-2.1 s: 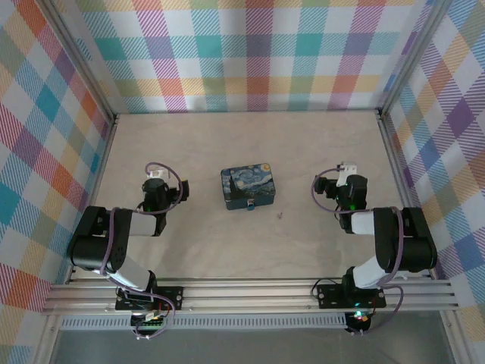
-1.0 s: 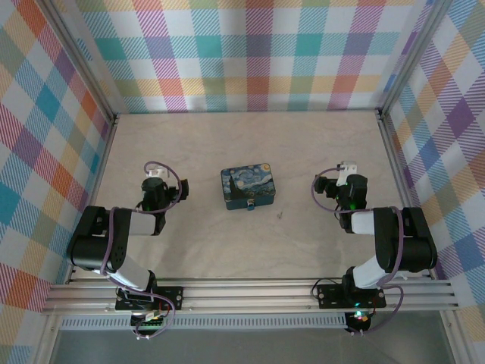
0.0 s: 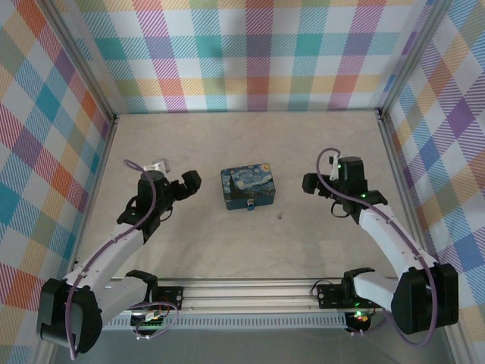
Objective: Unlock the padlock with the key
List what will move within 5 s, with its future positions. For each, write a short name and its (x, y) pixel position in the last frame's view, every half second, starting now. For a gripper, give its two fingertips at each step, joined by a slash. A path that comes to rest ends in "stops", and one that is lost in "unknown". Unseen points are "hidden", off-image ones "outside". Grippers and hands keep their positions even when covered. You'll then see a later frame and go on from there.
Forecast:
small metal key: (280, 216) (280, 216) hidden hidden hidden hidden hidden (265, 192) (258, 192) (248, 191) (246, 190)
robot's left gripper: (174, 183)/(196, 175) (196, 196)/(218, 189) (199, 196)/(221, 189) (199, 196)/(221, 189) (199, 196)/(221, 189) (197, 196)/(219, 189) (200, 188)/(221, 179) (216, 188)/(230, 171) (237, 190)/(242, 173) (252, 192)/(253, 175) (254, 188)/(254, 174)
robot's right gripper: (307, 180)/(333, 183) (290, 211)/(312, 210) (280, 216)/(294, 215) (279, 216)/(287, 215) (277, 217)/(282, 216) (281, 215)/(281, 215) (279, 199)/(279, 199) (269, 188)/(269, 188) (260, 188)/(260, 188) (250, 189)/(250, 189) (249, 190)/(249, 190)

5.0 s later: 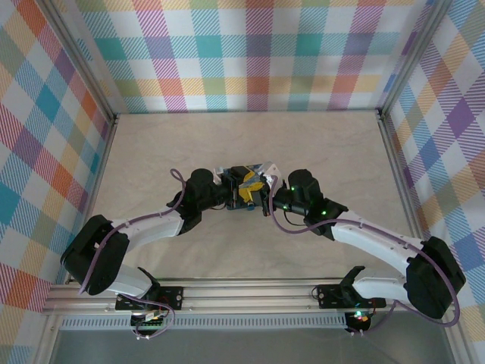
small metal key: (246, 190) (247, 190) (249, 191) (248, 193) (242, 196) (229, 199) stops
robot's left gripper: (254, 188)/(254, 174) (254, 187)/(254, 176) (253, 184)/(253, 180) (253, 183)/(253, 183) (245, 181)/(245, 181) (226, 186)/(226, 186) stops
robot's right gripper: (249, 190)/(249, 189) (250, 190)/(250, 190) (251, 191)/(251, 191) (253, 193)/(253, 193) (257, 198)/(264, 190) (256, 209)/(271, 188) (252, 218)/(265, 191) (235, 213)/(241, 199) (226, 208)/(231, 198) (224, 203)/(228, 196) (226, 200)/(227, 198)

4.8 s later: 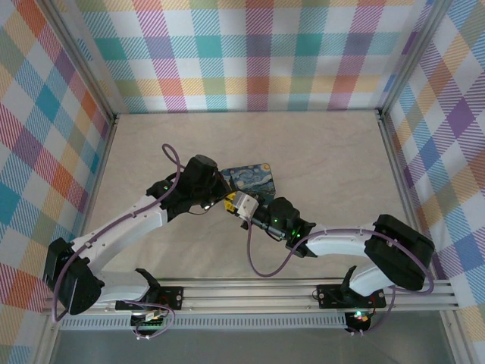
small metal key: (226, 199) (226, 199) (228, 197) (242, 190) (268, 178) (264, 176) (261, 174) (263, 175) (260, 178) (254, 180) (252, 180)
robot's left gripper: (227, 189)/(228, 189) (226, 189)/(226, 189) (224, 190)/(228, 187) (212, 192)/(232, 181) (224, 178)/(240, 169) (253, 174)/(262, 168) (259, 170)/(263, 167) (259, 169)/(259, 169) (252, 171)/(252, 171) stops
robot's right gripper: (226, 201)/(227, 197) (226, 199)/(227, 197) (228, 197)/(228, 197) (245, 192)/(245, 192) (272, 182)/(272, 182) (267, 180)/(267, 180) (264, 177)/(264, 177) (262, 176)/(263, 176) (263, 180)/(265, 179) (255, 184)/(257, 183) (254, 184)/(255, 183)

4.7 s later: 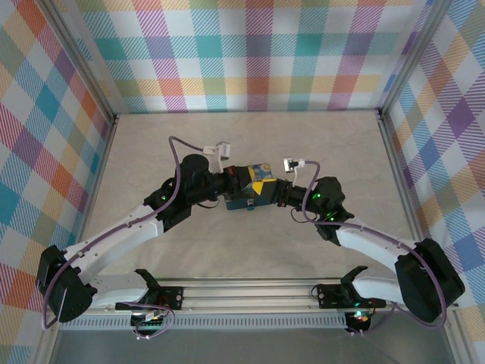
blue Starry Night tin box: (249, 186) (249, 186) (249, 186) (249, 186) (249, 186) (249, 186) (248, 186) (244, 189) (238, 192) stops
small metal key: (252, 180) (252, 180) (253, 179) (258, 180) (278, 184) (302, 191) (308, 196) (306, 197) (294, 201) (274, 198) (257, 190)
small blue padlock: (251, 207) (251, 207) (251, 207) (251, 207) (251, 207) (251, 207) (250, 207) (243, 210) (234, 212) hidden (234, 212)
robot's left gripper: (253, 173)/(254, 173) (255, 174)/(255, 174) (255, 174)/(255, 174) (245, 176)/(254, 174) (239, 183)/(255, 181) (262, 179)/(278, 179) (271, 187)/(287, 188) (262, 195)/(279, 196) (249, 201)/(266, 203) (219, 200)/(242, 202) (210, 214)/(233, 216)
robot's right gripper: (254, 184)/(255, 183) (254, 184)/(255, 183) (255, 182)/(255, 182) (258, 186)/(258, 186) (278, 188)/(278, 188) (306, 196)/(306, 196) (309, 201)/(309, 201) (309, 201)/(310, 201) (298, 205)/(298, 205) (277, 203)/(278, 203) (255, 192)/(255, 192)

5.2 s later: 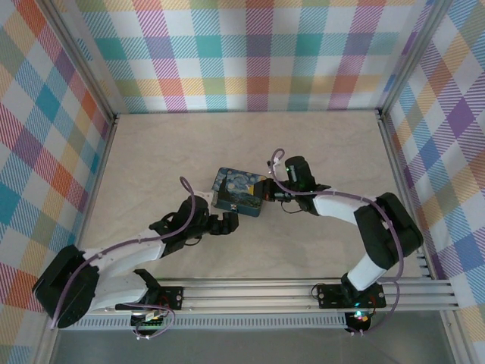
small metal key: (252, 187) (249, 187) (247, 188) (247, 188) (247, 188) (248, 187) (254, 187) (256, 204) (253, 215) (250, 215) (248, 212)
small blue padlock: (234, 212) hidden hidden hidden hidden hidden hidden (245, 206) stops
robot's left gripper: (213, 216)/(235, 217) (225, 212)/(244, 213) (231, 210)/(246, 211) (233, 210)/(245, 211) (234, 208)/(242, 209) (237, 208)/(242, 209) (238, 209)/(242, 208) (240, 207)/(244, 206) stops
robot's right gripper: (250, 191)/(251, 191) (250, 192)/(250, 192) (250, 192)/(250, 192) (250, 192)/(250, 192) (250, 192)/(250, 192) (250, 191)/(250, 191) (254, 184)/(255, 184) (261, 212)/(261, 212) (256, 217)/(256, 217) (253, 217)/(253, 217) (252, 215)/(252, 215)

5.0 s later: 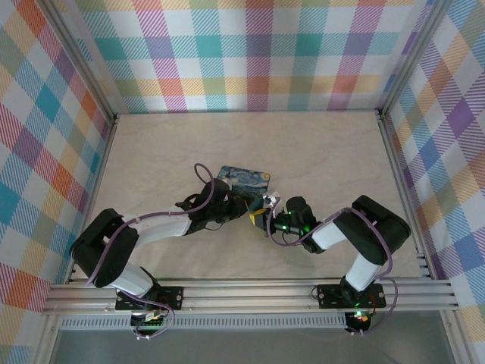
robot's right gripper: (252, 215)/(252, 215) (251, 215)/(251, 215) (250, 212)/(250, 212) (251, 212)/(252, 212) (253, 211)/(253, 211) (253, 211)/(253, 211) (251, 209)/(251, 209) (250, 207)/(250, 207) stops

